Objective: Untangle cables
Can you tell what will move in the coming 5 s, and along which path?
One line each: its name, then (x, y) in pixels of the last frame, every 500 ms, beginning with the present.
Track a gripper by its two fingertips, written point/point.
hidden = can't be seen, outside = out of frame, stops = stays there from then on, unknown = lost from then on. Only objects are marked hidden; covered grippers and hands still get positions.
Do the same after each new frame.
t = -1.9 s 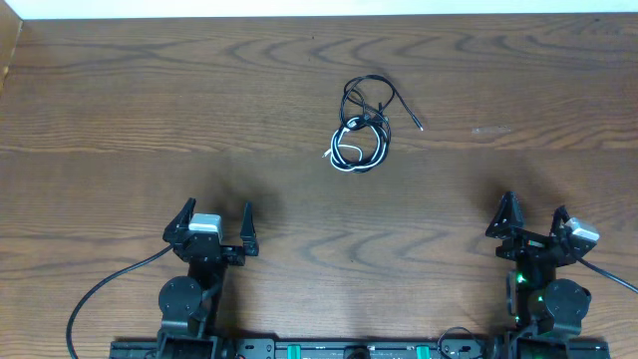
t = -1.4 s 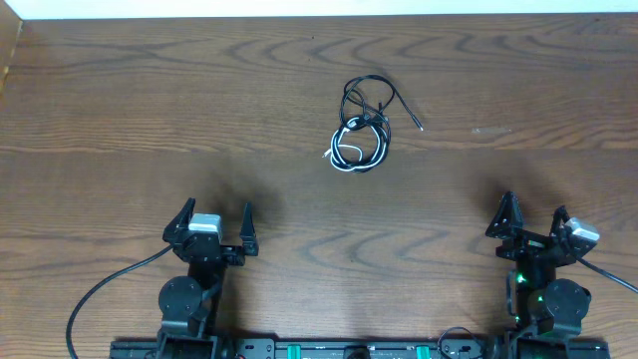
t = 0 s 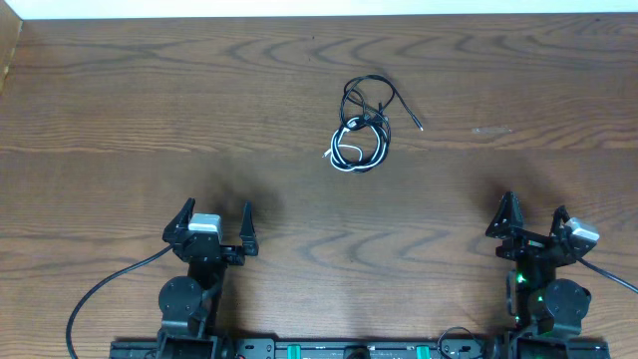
robot's left gripper: (196, 201)/(249, 205) (196, 201)/(249, 205) (196, 201)/(249, 205) (196, 201)/(249, 205) (196, 201)/(249, 205) (174, 188)/(233, 189) (96, 180)/(181, 182) (63, 106)/(162, 107) (167, 81)/(235, 83) (241, 117)/(243, 117) (264, 159)/(269, 158)
robot's right gripper: (508, 193)/(556, 207) (508, 193)/(556, 207) (508, 193)/(556, 207) (508, 193)/(556, 207) (513, 190)/(561, 204) (501, 188)/(558, 187) (528, 195)/(611, 182) (550, 115)/outside (502, 74)/(563, 59) (453, 99)/(453, 99) (341, 160)/(371, 154)

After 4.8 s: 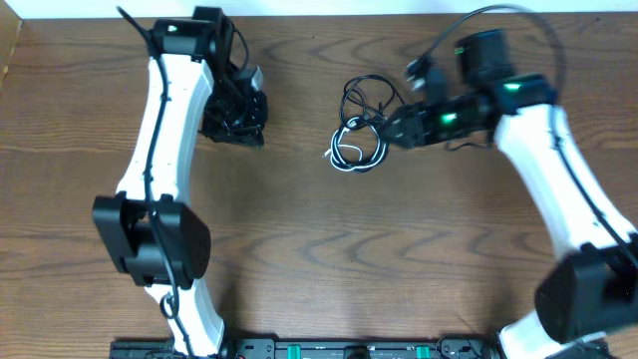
black cable: (368, 123) (368, 123) (368, 123) (368, 123) (368, 123) (361, 130) (357, 134) (357, 136) (358, 138) stops
white cable: (356, 146) (356, 146) (356, 146) (356, 146) (356, 146) (356, 158) stops
robot's left gripper: (260, 144)/(261, 144) (265, 162)/(279, 159) (277, 159)/(279, 159) (307, 162)/(324, 158) (315, 153)/(332, 149) (326, 177)/(341, 174) (324, 207)/(340, 205) (265, 147)/(291, 141) (287, 169)/(314, 159) (306, 188)/(331, 177) (318, 178)/(342, 167)
robot's right gripper: (376, 135)/(395, 132) (337, 167)/(347, 165) (343, 153)/(343, 153) (357, 144)/(371, 141) (353, 146)/(368, 143) (368, 156)/(387, 153) (372, 161)/(394, 159) (333, 151)/(351, 144) (334, 148)/(341, 142) (340, 138)/(340, 138) (351, 131)/(351, 131)

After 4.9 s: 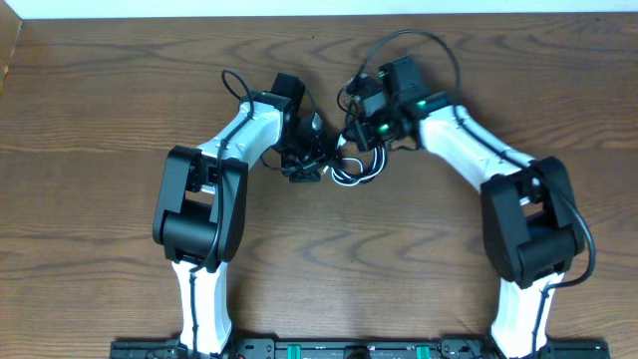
robot's left gripper: (319, 179)/(343, 168) (313, 170)/(335, 160) (313, 167)/(335, 158) (301, 179)/(326, 171) (325, 184)/(340, 181) stops
robot's right gripper: (345, 134)/(345, 134) (365, 132)/(365, 132) (366, 131)/(366, 131) (374, 130)/(376, 130) (365, 135)/(377, 136) (372, 134)/(382, 136) (380, 146)/(390, 143) (368, 149)/(378, 142) (362, 137)/(373, 130) (365, 124)/(365, 124) (383, 107)/(383, 107)

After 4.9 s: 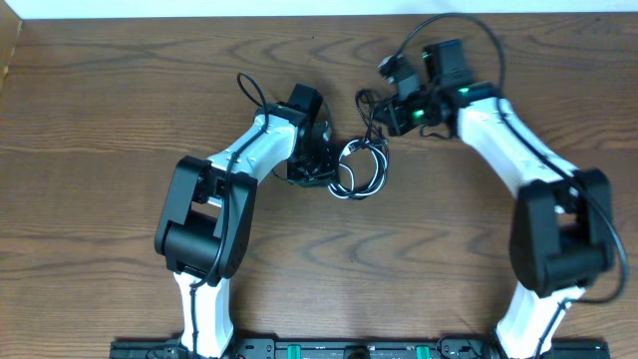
black cable: (364, 149) (380, 144) (387, 138) (394, 132) (407, 126) (423, 120) (396, 135) (365, 150) (359, 151) stops
robot's left gripper: (329, 184)/(337, 182) (329, 184)/(337, 182) (329, 184)/(337, 182) (329, 184)/(337, 182) (329, 184)/(337, 182) (329, 184)/(337, 182) (305, 142)/(323, 138) (319, 134)/(337, 131) (343, 136)/(358, 133) (360, 109)/(374, 109) (366, 110)/(383, 111)
robot's right gripper: (373, 114)/(373, 114) (422, 81)/(422, 81) (441, 55)/(441, 55) (468, 15)/(468, 15) outside (596, 2)/(596, 2) (474, 61)/(474, 61) (387, 98)/(387, 98) (387, 84)/(387, 84) (387, 83)/(387, 83) (382, 86)/(382, 86)

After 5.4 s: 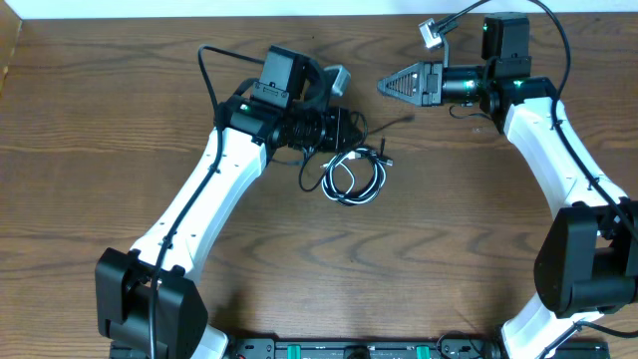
black cable: (353, 162) (346, 168) (347, 170) (349, 160) (344, 172) (347, 171) (351, 174) (344, 176) (341, 179) (343, 185) (344, 190)
robot's left gripper: (359, 137)/(360, 137) (355, 151)/(356, 152) (361, 157)/(363, 157) (356, 165)/(358, 166) (348, 170)/(349, 171) (351, 170)/(352, 170) (365, 183)/(366, 184) (360, 184)/(361, 185) (354, 184)/(355, 185) (348, 191)/(349, 191) (344, 182)/(356, 193)
robot's right gripper: (378, 86)/(380, 87) (376, 120)/(381, 124) (363, 142)/(365, 143) (378, 106)/(378, 106) (430, 65)/(430, 65) (435, 74)/(432, 74) (376, 130)/(379, 134) (357, 147)/(359, 149) (365, 165)/(365, 165) (416, 134)/(416, 134) (415, 136)/(420, 141)

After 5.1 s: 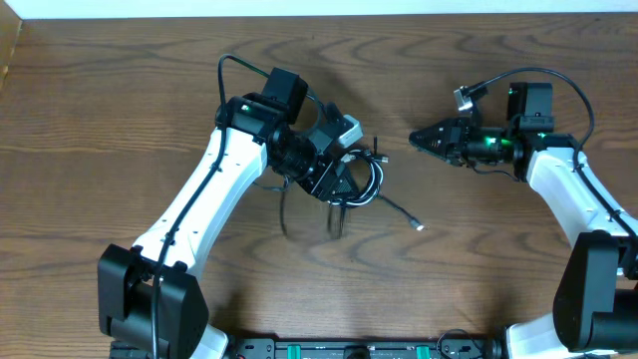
black cable: (344, 191) (345, 197) (345, 197) (345, 197) (343, 197) (336, 190) (333, 185) (333, 185) (331, 188) (326, 191) (324, 193)
white cable: (351, 177) (351, 177) (351, 177) (351, 177) (351, 177) (349, 179) (348, 181) (348, 181) (345, 181) (341, 183) (338, 183)
robot's left gripper: (343, 180)/(357, 192) (309, 184)/(326, 188) (296, 227)/(315, 221) (315, 208)/(331, 199) (317, 203)/(334, 198) (317, 198)/(333, 193) (306, 178)/(319, 168) (315, 179)/(325, 166) (311, 177)/(319, 167) (322, 168)/(323, 167) (319, 168)/(320, 166)
robot's right gripper: (411, 137)/(416, 142) (374, 166)/(382, 169) (341, 201)/(354, 201) (347, 209)/(358, 209) (345, 219)/(346, 219) (337, 194)/(337, 194) (335, 190)/(335, 190) (332, 189)/(332, 189) (328, 190)/(328, 190) (324, 180)/(332, 171) (341, 183)/(350, 176)

